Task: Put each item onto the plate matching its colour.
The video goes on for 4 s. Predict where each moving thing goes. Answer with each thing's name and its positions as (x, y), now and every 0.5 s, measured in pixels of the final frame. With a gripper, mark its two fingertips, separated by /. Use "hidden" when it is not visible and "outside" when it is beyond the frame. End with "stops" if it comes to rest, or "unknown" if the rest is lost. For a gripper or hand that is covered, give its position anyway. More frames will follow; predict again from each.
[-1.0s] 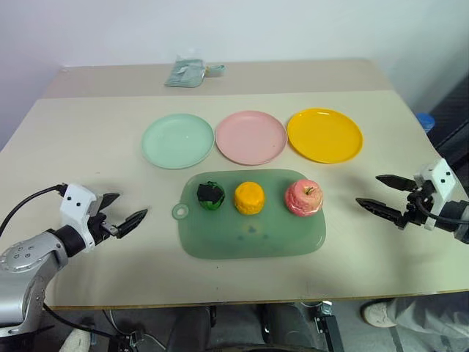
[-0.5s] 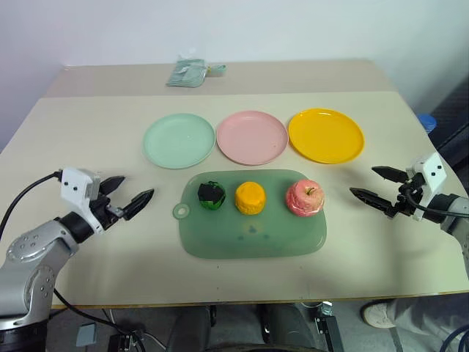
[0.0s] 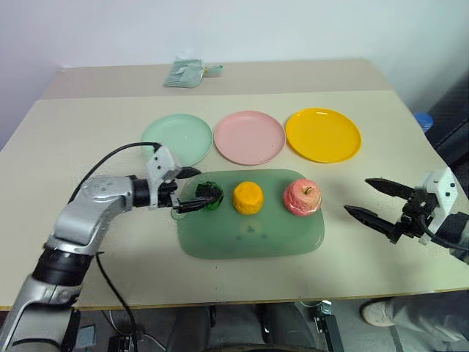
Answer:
green and black toy vegetable: (210, 196) (194, 176) (174, 152) (169, 142) stops
round yellow toy food: (249, 198) (249, 198) (249, 198) (252, 197) (273, 151) (312, 136) (325, 135) stops
pink apple: (304, 197) (304, 197) (304, 197) (306, 196) (307, 196) (307, 196) (290, 180) (262, 153) (234, 126)
left gripper: (202, 172)/(214, 199) (189, 160)/(202, 177) (165, 140)/(184, 141) (176, 175)/(193, 196) (201, 208)/(218, 241) (214, 207)/(232, 241) (200, 201)/(222, 229) (175, 192)/(201, 213) (151, 183)/(181, 197)
right gripper: (364, 180)/(344, 206) (330, 176)/(310, 205) (295, 170)/(277, 201) (265, 174)/(246, 202) (283, 138)/(263, 155) (320, 114)/(295, 127) (314, 111)/(289, 131) (299, 113)/(274, 132) (283, 114)/(259, 133)

